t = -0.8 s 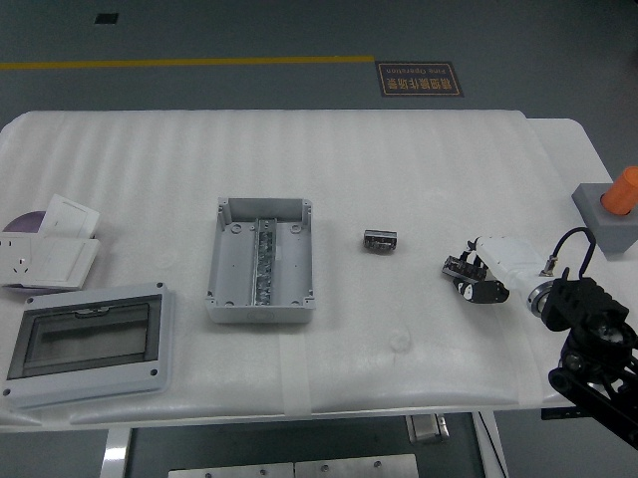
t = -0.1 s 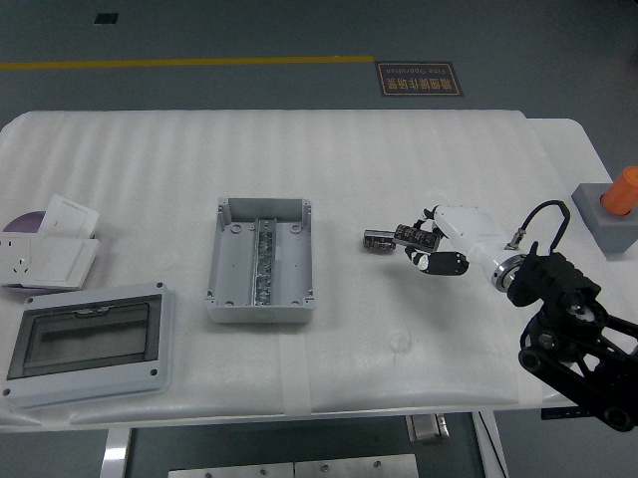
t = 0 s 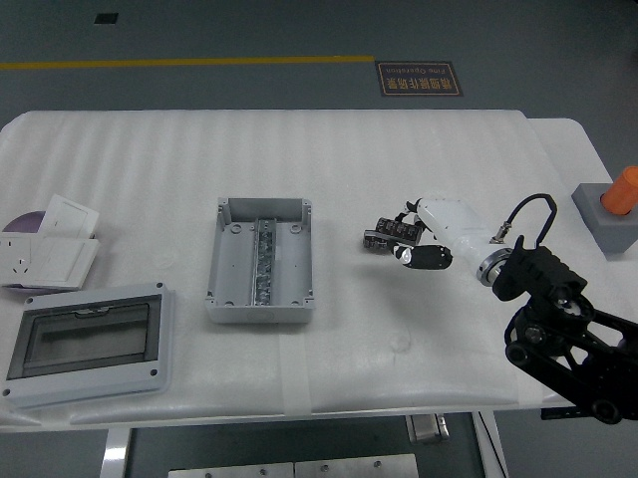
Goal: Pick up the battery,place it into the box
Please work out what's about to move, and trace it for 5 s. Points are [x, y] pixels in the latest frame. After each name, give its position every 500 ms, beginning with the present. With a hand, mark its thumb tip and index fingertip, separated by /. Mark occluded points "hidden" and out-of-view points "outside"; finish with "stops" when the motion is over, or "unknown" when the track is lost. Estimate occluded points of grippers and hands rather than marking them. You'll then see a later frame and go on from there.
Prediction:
larger black cylindrical battery: [399, 230] [318, 246] [256, 266] [235, 285] stops
smaller black cylindrical battery: [380, 240] [380, 240] [380, 240] [380, 240] [380, 240] [380, 240] [380, 244] [380, 246] [379, 243] [360, 233] [282, 242]
white five-fingered robot hand: [390, 242]/[398, 218] [312, 259]/[316, 232] [269, 262]/[267, 231] [315, 249]/[307, 213] [379, 251]/[372, 213] [378, 252]/[371, 214] [376, 258]/[375, 232] [377, 257]/[377, 234] [377, 253]/[378, 232] [358, 243]/[359, 222] [279, 255]/[278, 228]

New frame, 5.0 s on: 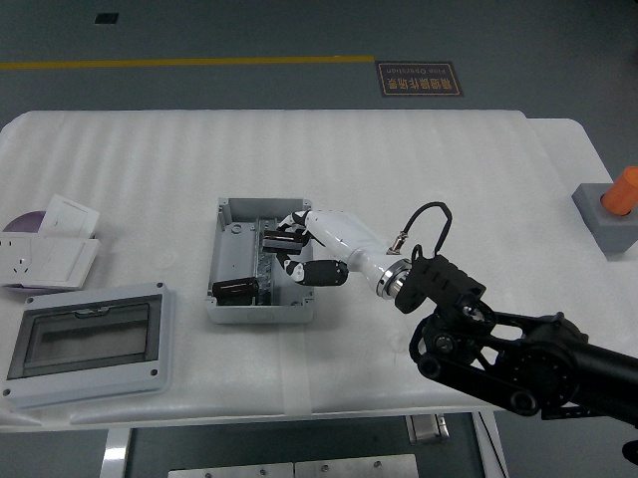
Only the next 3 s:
smaller black cylindrical battery: [282, 242] [280, 262] [289, 294] stops
white five-fingered robot hand: [279, 255]/[278, 228] [278, 275]/[266, 234] [293, 248]/[284, 201] [413, 196]/[416, 154] [502, 162]/[517, 124] [535, 161]/[552, 122] [544, 165]/[555, 122]

